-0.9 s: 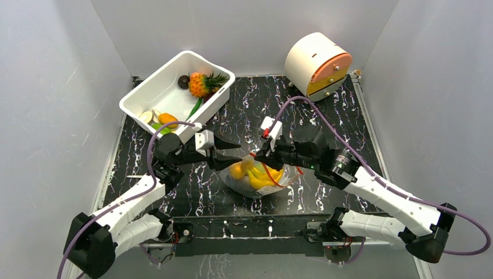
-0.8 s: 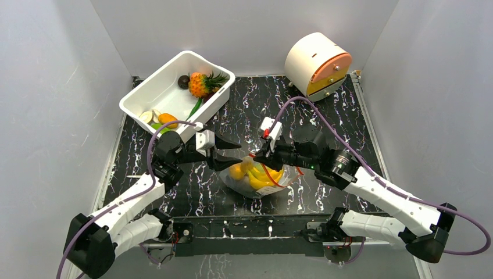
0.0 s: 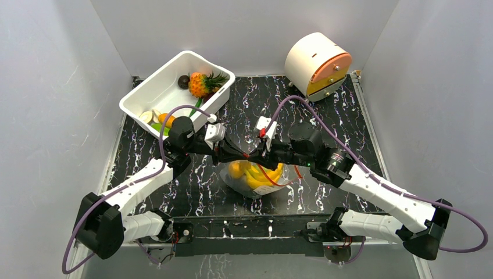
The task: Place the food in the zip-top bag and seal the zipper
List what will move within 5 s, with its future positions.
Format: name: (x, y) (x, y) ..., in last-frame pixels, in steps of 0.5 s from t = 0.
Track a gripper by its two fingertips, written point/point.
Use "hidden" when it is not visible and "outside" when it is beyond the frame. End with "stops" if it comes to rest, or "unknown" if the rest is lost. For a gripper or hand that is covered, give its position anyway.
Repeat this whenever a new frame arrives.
clear zip-top bag of food with red zipper: (258, 176) (258, 176) (261, 177) (264, 180) (260, 178) (257, 177) (253, 176) (253, 169) (257, 164) (258, 164) (255, 168)
robot's left gripper: (248, 158)/(248, 158) (244, 158)/(244, 158) (241, 155)/(241, 155) (242, 144)/(240, 160) (243, 153)/(240, 165) (242, 158)/(242, 158) (239, 154)/(239, 154) (231, 142)/(231, 142) (231, 140)/(231, 140) (230, 140)/(230, 140) (223, 128)/(228, 144)
robot's right gripper: (248, 157)/(248, 157) (253, 158)/(253, 158) (264, 162)/(264, 161) (264, 167)/(264, 166) (251, 164)/(251, 164) (247, 161)/(247, 161) (261, 162)/(261, 162) (282, 161)/(282, 161) (290, 155)/(290, 154) (285, 156)/(285, 156) (269, 173)/(269, 173)

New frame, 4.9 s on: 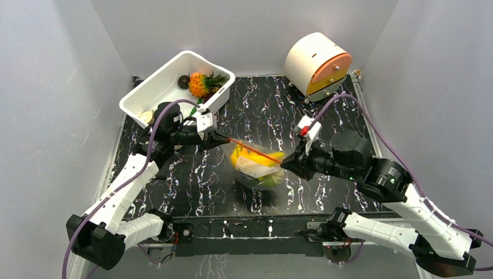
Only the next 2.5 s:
clear zip-top bag of food with red zipper: (257, 165) (253, 171) (266, 149) (273, 140) stops
robot's left gripper: (230, 140)/(230, 140) (217, 119)/(227, 140) (212, 117)/(226, 135) (207, 117)/(223, 130) (201, 119)/(220, 125) (193, 109)/(214, 112)
robot's right gripper: (280, 164)/(280, 164) (266, 166)/(266, 166) (284, 136)/(285, 136) (303, 123)/(304, 123) (297, 114)/(316, 117) (303, 109)/(325, 112)

